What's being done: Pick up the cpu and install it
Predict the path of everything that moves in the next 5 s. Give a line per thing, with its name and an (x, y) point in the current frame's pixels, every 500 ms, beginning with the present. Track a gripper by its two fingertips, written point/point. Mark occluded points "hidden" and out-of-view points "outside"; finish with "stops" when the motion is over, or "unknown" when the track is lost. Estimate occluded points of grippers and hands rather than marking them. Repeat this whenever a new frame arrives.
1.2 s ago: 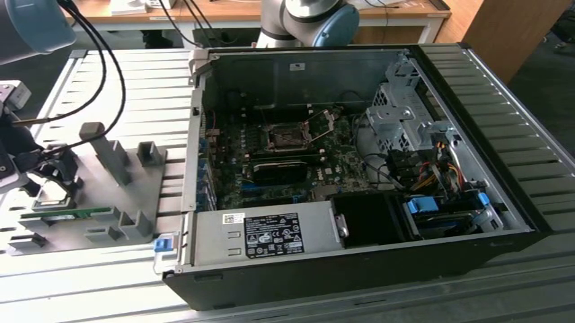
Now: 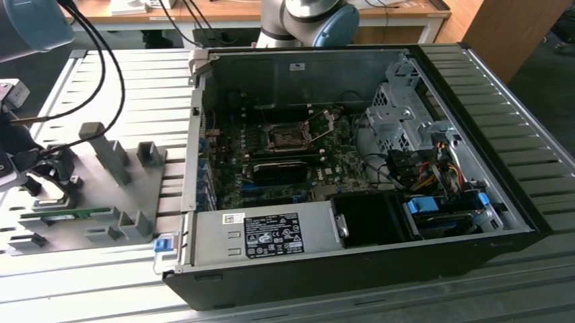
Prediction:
square silver CPU: (52, 193) (48, 188) (43, 184) (40, 182) (37, 180) (36, 178) (34, 176) (33, 175) stops
gripper: (77, 200)/(51, 203) (74, 198)/(48, 200) (70, 195)/(44, 197) (67, 192)/(40, 194) (65, 190)/(38, 192) (64, 189)/(37, 191) (62, 188)/(35, 190) (61, 187)/(34, 189) stops

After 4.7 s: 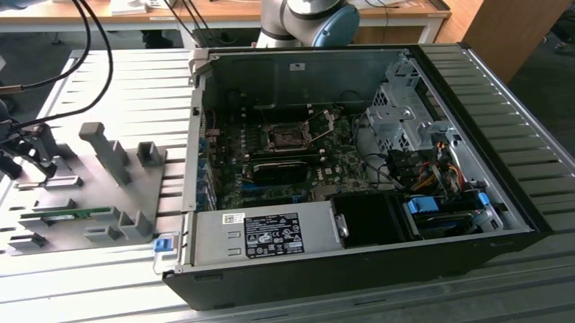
square silver CPU: (31, 173) (30, 173) (29, 171) (28, 171) (27, 170) (27, 170) (25, 168) (23, 166) (21, 164) (19, 162) (17, 160)
gripper: (59, 185)/(32, 187) (59, 184)/(31, 187) (58, 184)/(30, 186) (57, 183)/(29, 185) (57, 182)/(28, 185) (56, 182)/(27, 184) (54, 180)/(25, 182) (52, 178)/(23, 180) (50, 176)/(21, 179) (48, 175)/(19, 177) (47, 173)/(17, 176)

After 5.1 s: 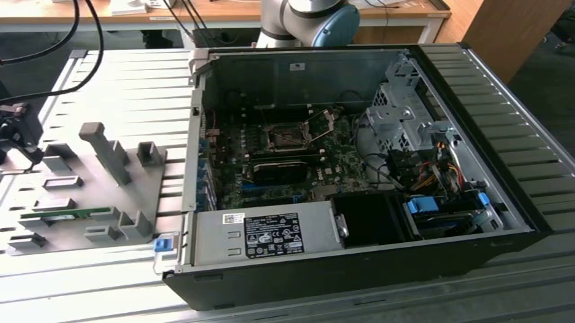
square silver CPU: (16, 160) (14, 158) (12, 157) (9, 155) (7, 151) (5, 147) (3, 144) (1, 140) (1, 138) hidden hidden
gripper: (46, 173)/(17, 176) (45, 172)/(15, 174) (43, 170)/(13, 172) (41, 168)/(11, 171) (39, 166)/(8, 169) (35, 163)/(4, 166) (30, 159)/outside (26, 154)/outside (21, 149)/outside (15, 144)/outside (9, 139)/outside

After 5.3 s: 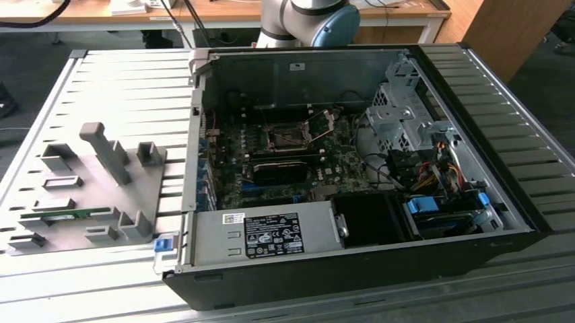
gripper: (6, 136)/outside (1, 131)/outside outside outside outside outside outside outside outside outside outside

